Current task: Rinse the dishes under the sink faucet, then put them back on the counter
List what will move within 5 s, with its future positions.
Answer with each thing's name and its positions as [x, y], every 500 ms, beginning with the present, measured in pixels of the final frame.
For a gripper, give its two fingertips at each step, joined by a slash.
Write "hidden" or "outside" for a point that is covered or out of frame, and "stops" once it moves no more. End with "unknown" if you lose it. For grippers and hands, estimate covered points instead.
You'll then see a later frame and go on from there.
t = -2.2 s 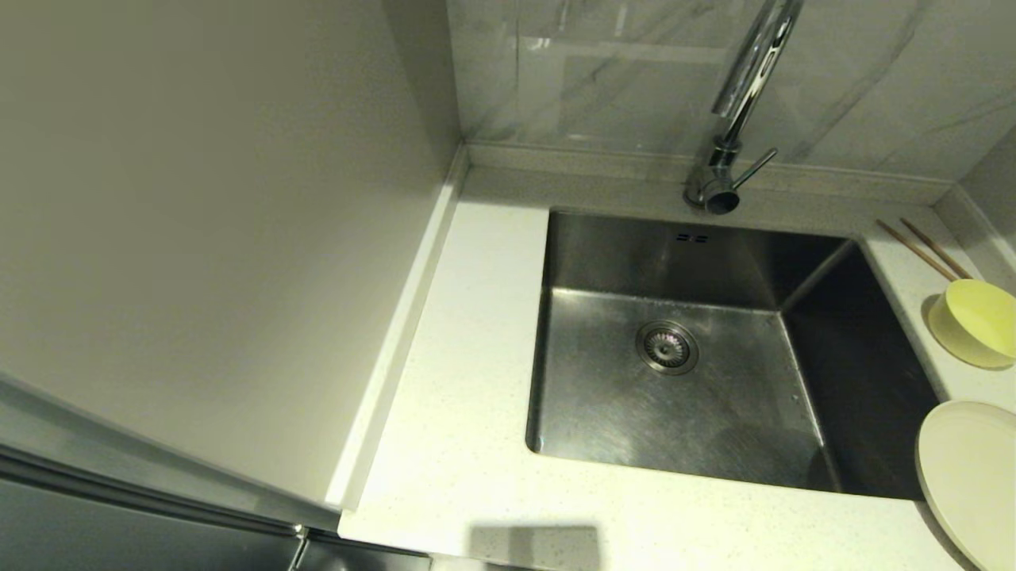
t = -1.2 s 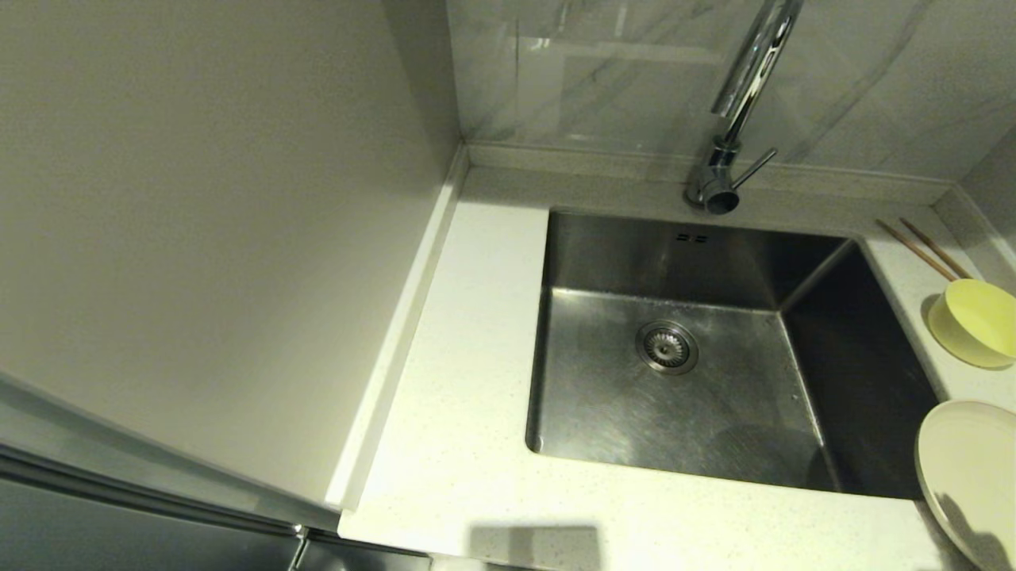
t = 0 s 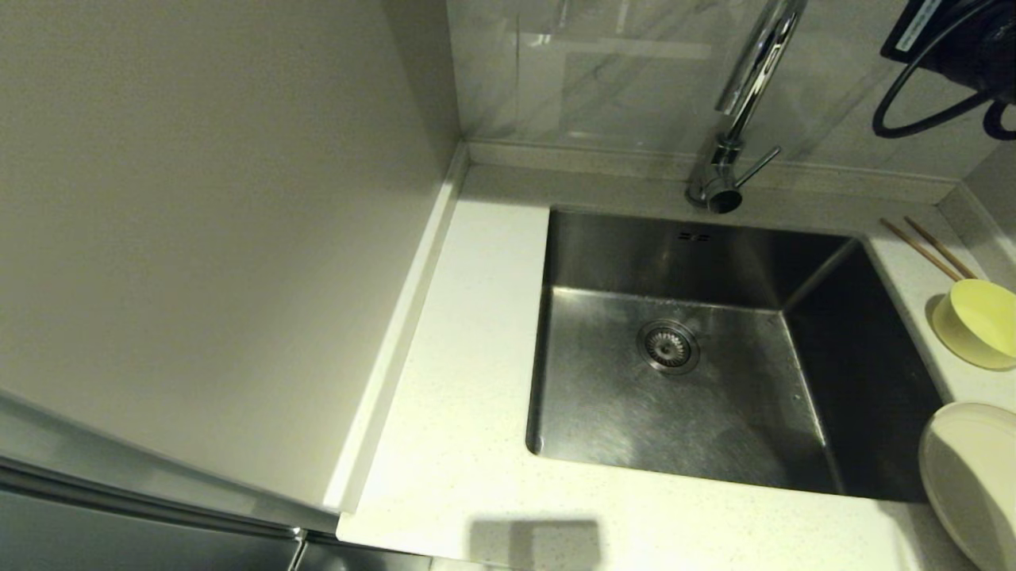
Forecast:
robot's right gripper: [915, 36]/[917, 36] [851, 79]/[853, 79] [837, 117]/[839, 118] [836, 132]/[838, 133] [823, 121]/[824, 122] [804, 139]/[805, 140] [790, 142]/[791, 143] [780, 147]/[782, 148] stops

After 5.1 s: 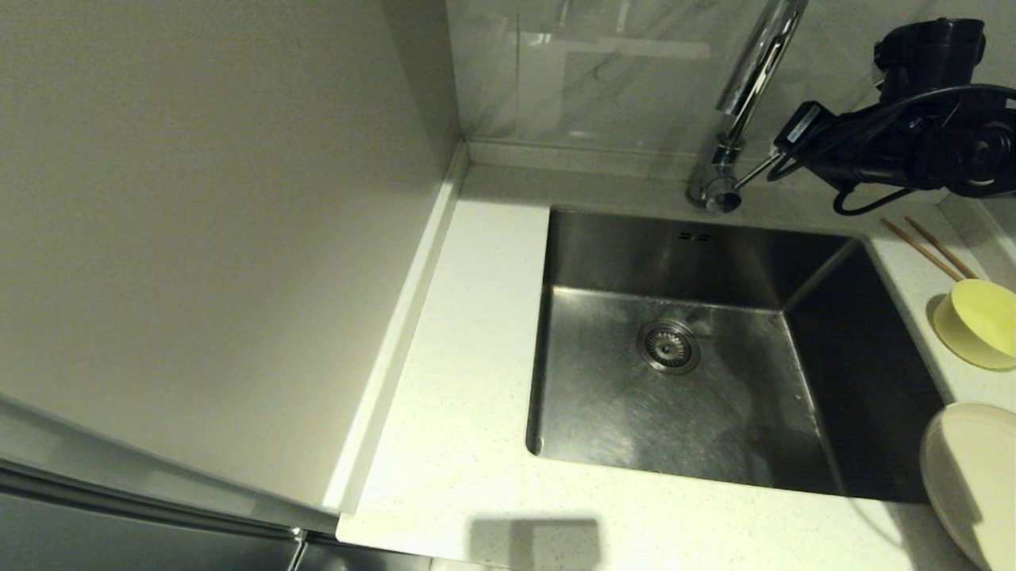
robot's right gripper: [778, 153]/[779, 154] [780, 153]/[781, 154] [778, 161]/[780, 162] [791, 151]/[792, 152] [914, 88]/[915, 89] outside outside outside outside outside outside

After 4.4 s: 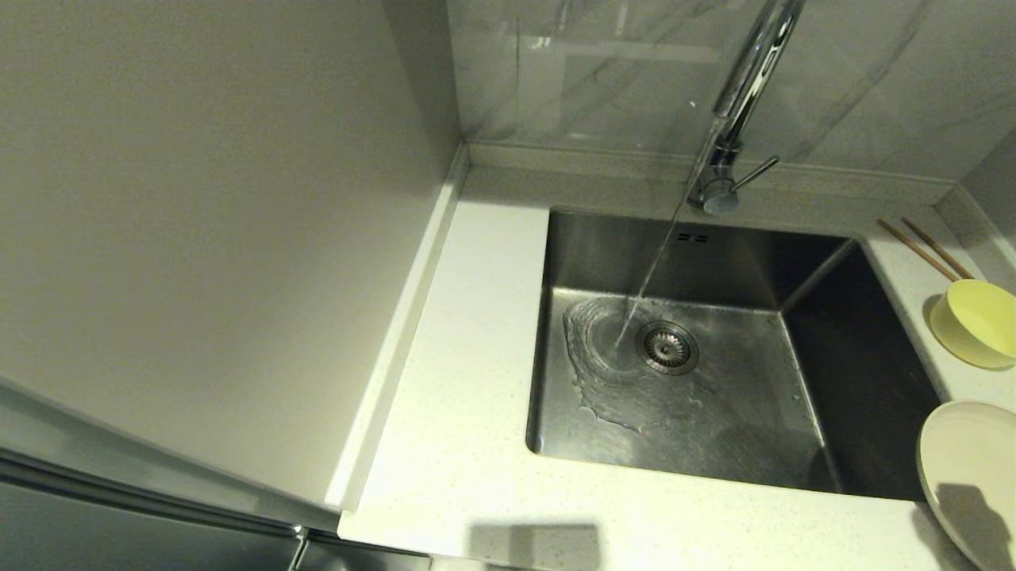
cream plate: [995, 493] [995, 493] [995, 493] [995, 493] [995, 493] [995, 493] [995, 493] [995, 493] [995, 493] [995, 486] [993, 464]
robot's right gripper: outside outside [961, 480]/outside [905, 466]/outside [898, 485]/outside [894, 487]/outside [876, 481]/[998, 481] [852, 466]/[969, 467] [857, 452]/[974, 456] [885, 449]/[966, 454] [923, 438]/[927, 438]

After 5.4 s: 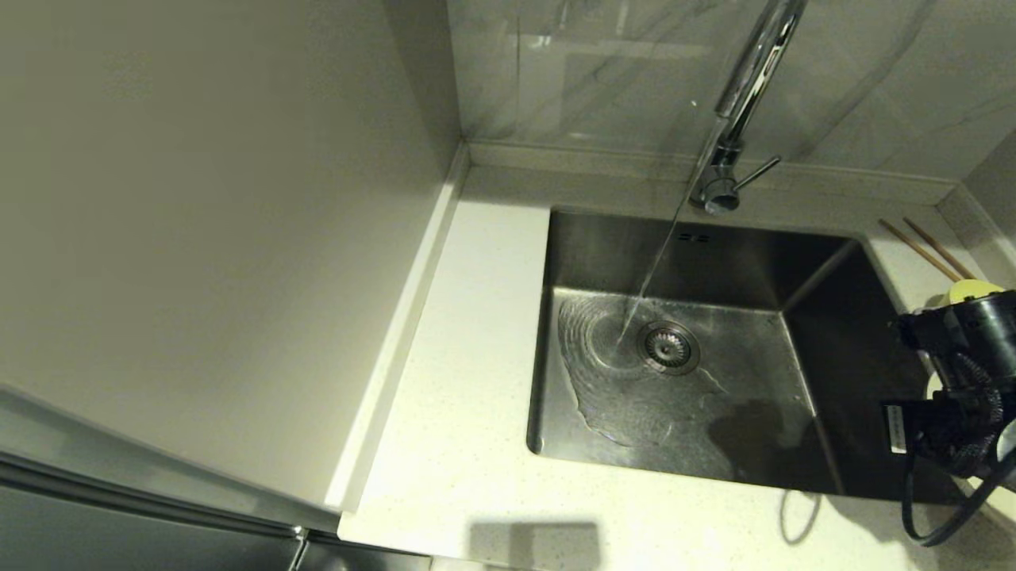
cream plate: [992, 446] [916, 424] [831, 383] [734, 314] [676, 267] [682, 260] [689, 256] [704, 265] [745, 296] [784, 315] [785, 283]
robot's right gripper: [922, 421]/[926, 421] [867, 411]/[871, 410] [792, 445]/[794, 442] [676, 327]/[679, 324] [631, 293]/[633, 291] [642, 271]/[644, 269] [647, 259]/[649, 258] [658, 259]/[661, 258] [708, 300]/[710, 299] [756, 292]/[758, 292] [781, 232]/[783, 233]

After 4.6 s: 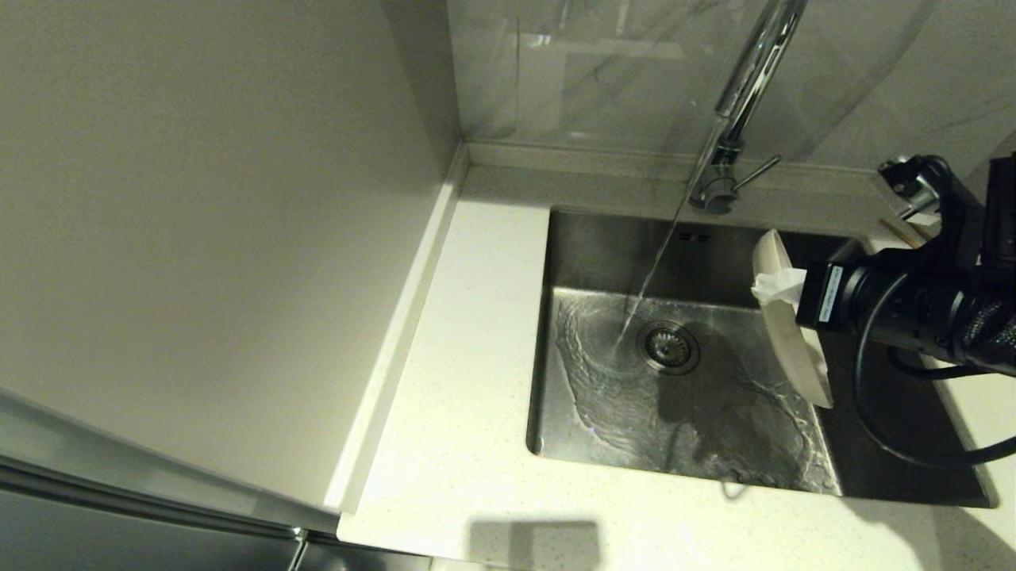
cream plate: [792, 319] [786, 279] [816, 297] [884, 364] [951, 432] [1014, 497] [1013, 525] [1010, 547] stops
robot's right gripper: [761, 285]/[764, 285] [790, 212]/[792, 213] [812, 243]/[814, 244] [860, 335]/[863, 334] [979, 497]/[982, 495] outside outside outside [999, 521]/outside [964, 391]/outside [881, 279]/[984, 265]

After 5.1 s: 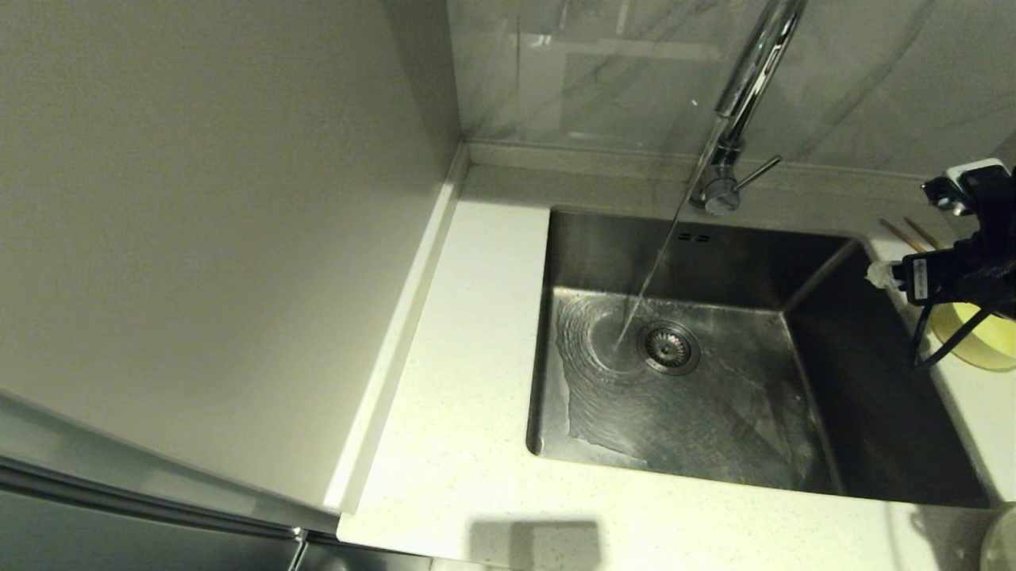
yellow bowl: [978, 324] [978, 324] [978, 324] [983, 326] [988, 328] [991, 328] [897, 320] [786, 301] [751, 265] [735, 229] [735, 213]
robot's right gripper: [885, 275]/[988, 261] [913, 281]/outside [920, 312]/outside [928, 329]/[1001, 323] [962, 329]/[964, 329] [960, 330]/[963, 330] [865, 336]/[866, 335] [768, 307]/[769, 306] [745, 246]/[747, 246] [741, 189]/[742, 190] [743, 177]/[744, 178]

